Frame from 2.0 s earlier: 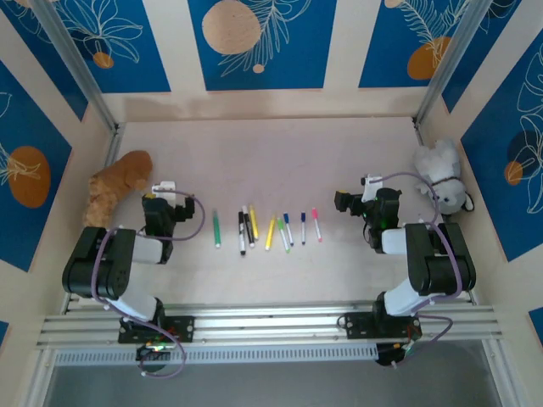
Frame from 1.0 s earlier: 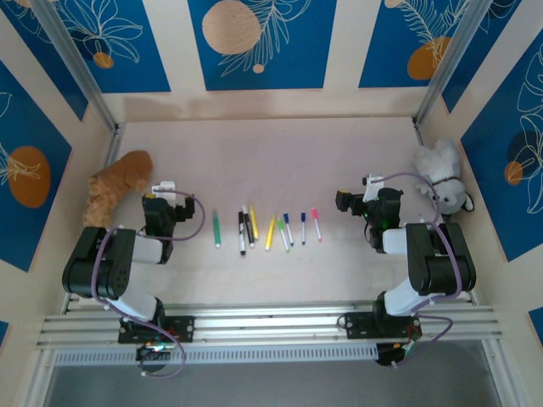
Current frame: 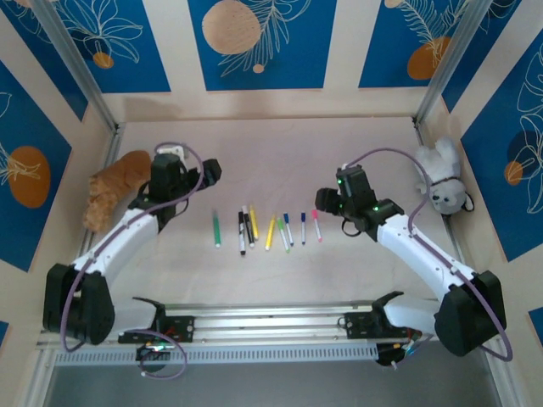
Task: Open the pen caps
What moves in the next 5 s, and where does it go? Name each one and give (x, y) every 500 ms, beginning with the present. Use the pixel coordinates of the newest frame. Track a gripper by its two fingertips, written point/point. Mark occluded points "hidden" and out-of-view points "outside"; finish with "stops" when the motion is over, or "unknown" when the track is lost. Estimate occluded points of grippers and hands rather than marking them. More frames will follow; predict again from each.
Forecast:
white pen with pink tip: (317, 227) (317, 227) (317, 227) (317, 227) (317, 227) (318, 227) (320, 226) (320, 221) (295, 212) (277, 222) (270, 221)
pink pen cap: (315, 213) (315, 213) (315, 213) (315, 213) (315, 213) (315, 213) (318, 211) (318, 207) (293, 194) (273, 203) (265, 203)
robot's left gripper: (189, 173)/(214, 165) (215, 178)/(239, 172) (229, 192)/(253, 188) (232, 193)/(256, 189) (232, 191)/(256, 188) (233, 193)/(256, 189) (233, 193)/(256, 190) (238, 197)/(260, 194) (247, 201)/(267, 199) (253, 201)/(269, 198) (258, 197)/(270, 195)
robot's right gripper: (323, 196)/(341, 199) (321, 228)/(327, 229) (319, 235)/(325, 235) (316, 232)/(324, 233) (317, 231)/(323, 232) (317, 233)/(322, 233) (319, 233)/(321, 233) (318, 230)/(319, 230) (297, 220)/(297, 220) (279, 230)/(279, 230) (273, 229)/(273, 229)

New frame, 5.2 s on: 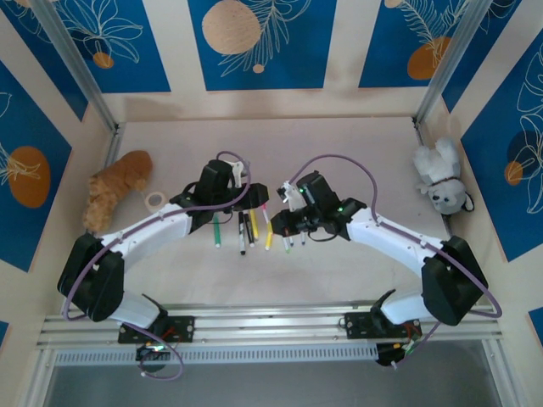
white pen with pink tip: (267, 220) (266, 220) (264, 220) (269, 235) (278, 245) hidden hidden hidden hidden hidden hidden
pink pen cap: (262, 203) (261, 202) (260, 201) (259, 201) hidden (252, 202) hidden hidden hidden hidden (213, 170)
robot's left gripper: (260, 196)/(269, 195) (262, 197)/(269, 196) (266, 196)/(266, 196) (266, 198)/(267, 198) (261, 199)/(262, 198) (256, 197)/(257, 197) (251, 199)/(252, 199) (248, 201)/(248, 201) (239, 185)/(240, 184) (220, 167)/(220, 167) (214, 168)/(215, 168)
robot's right gripper: (270, 227)/(271, 227) (268, 226)/(268, 225) (267, 225)/(268, 225) (264, 226)/(269, 224) (274, 229)/(280, 228) (285, 252)/(291, 250) (285, 254)/(291, 252) (285, 253)/(290, 252) (283, 248)/(284, 248) (300, 203)/(300, 203) (311, 185)/(311, 185)

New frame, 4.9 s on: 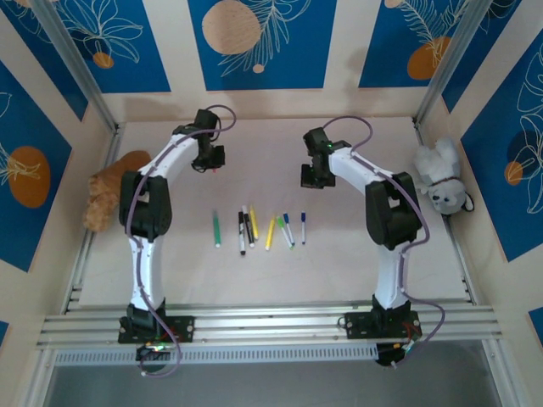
pink pen cap: (214, 168) (210, 180) (210, 180) (212, 181) (212, 181) hidden hidden hidden hidden hidden hidden
robot's left gripper: (215, 166)/(216, 166) (211, 179)/(212, 179) (210, 178)/(213, 178) (209, 178)/(214, 177) (200, 163)/(209, 161) (215, 174)/(238, 165) (240, 177)/(263, 172) stops
robot's right gripper: (311, 185)/(312, 185) (313, 175)/(313, 174) (314, 182)/(314, 182) (311, 183)/(316, 183) (308, 179)/(319, 179) (298, 219)/(306, 218) (300, 228)/(307, 228) (300, 232)/(308, 232) stops

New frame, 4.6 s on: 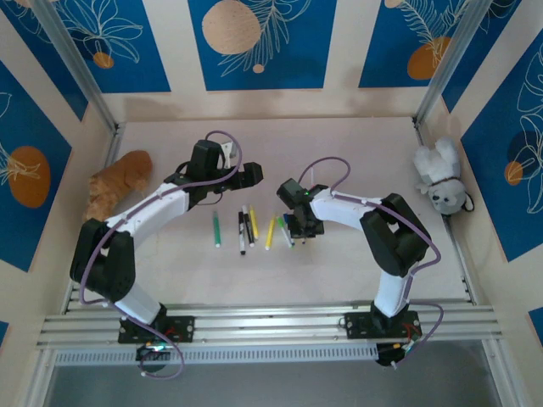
white pen with dark blue tip: (303, 231) (302, 225) (298, 219) (283, 217) (276, 216) (274, 213) (273, 214) (271, 214) (271, 213) (272, 204) (272, 205)
dark blue pen cap: hidden hidden (295, 203) (278, 200) (271, 199) (269, 197) (269, 198) (267, 198) (266, 196) (266, 187) (267, 188)
robot's left gripper: (239, 179)/(261, 174) (239, 179)/(261, 174) (245, 190)/(264, 185) (258, 192)/(272, 186) (266, 193)/(277, 188) (271, 194)/(277, 191) (275, 192)/(276, 192) (272, 191)/(273, 191) (271, 190)/(272, 190) (271, 180)/(272, 180) (273, 182)/(274, 181)
robot's right gripper: (302, 234)/(306, 234) (304, 234)/(305, 234) (299, 222)/(300, 222) (283, 223)/(284, 223) (277, 221)/(278, 221) (275, 216)/(276, 216) (275, 217)/(276, 217) (272, 219)/(273, 219) (271, 217)/(273, 217) (270, 223)/(278, 222) (270, 211)/(278, 211)

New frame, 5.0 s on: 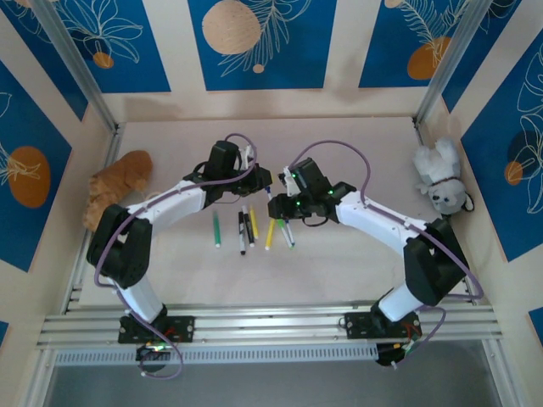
white pen with dark blue tip: (272, 205) (272, 220) (272, 234) (288, 225) hidden hidden hidden (322, 181) (322, 181) hidden hidden
dark blue pen cap: (267, 188) (257, 178) (247, 169) (240, 169) (217, 174) (217, 176) (217, 178) (213, 180) (205, 180) stops
robot's left gripper: (273, 181)/(274, 181) (273, 182)/(274, 181) (252, 164)/(253, 163) (244, 158)/(245, 157) (220, 169)/(222, 169) (218, 173)/(220, 173) (218, 177)/(219, 177) (218, 176)/(219, 175) (205, 178)/(207, 178) (201, 176)/(203, 176) (199, 176)/(204, 175)
robot's right gripper: (270, 211)/(278, 211) (270, 212)/(271, 212) (271, 241)/(272, 241) (298, 210)/(300, 210) (315, 186)/(316, 186) (321, 182)/(323, 182) (320, 186)/(325, 186) (317, 188)/(325, 188) (318, 179)/(327, 179) (315, 182)/(324, 181) (311, 183)/(320, 182)

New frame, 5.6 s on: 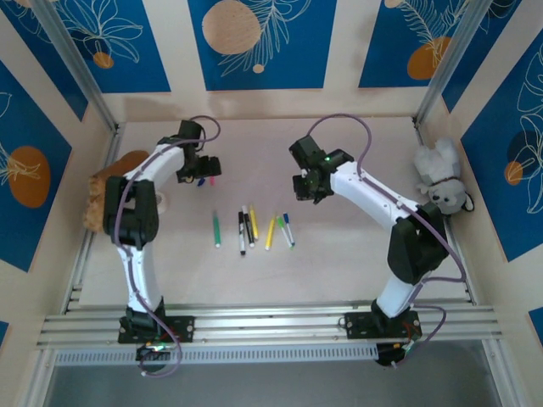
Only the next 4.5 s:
white pen with blue cap: (289, 229) (289, 229) (289, 229) (289, 229) (289, 229) (291, 229) (290, 229) (291, 230) (281, 211) (276, 210)
robot's left gripper: (192, 177)/(215, 173) (225, 172)/(246, 163) (243, 185)/(267, 180) (242, 187)/(264, 182) (243, 188)/(265, 182) (244, 188)/(265, 183) (244, 191)/(265, 185) (247, 192)/(267, 186) (259, 190)/(269, 186) (270, 189)/(273, 188)
robot's right gripper: (303, 193)/(312, 192) (298, 226)/(303, 225) (292, 233)/(299, 231) (290, 233)/(296, 231) (289, 231)/(295, 230) (291, 234)/(296, 233) (289, 235)/(295, 234) (291, 234)/(293, 234) (283, 215)/(283, 214) (278, 219)/(279, 219)

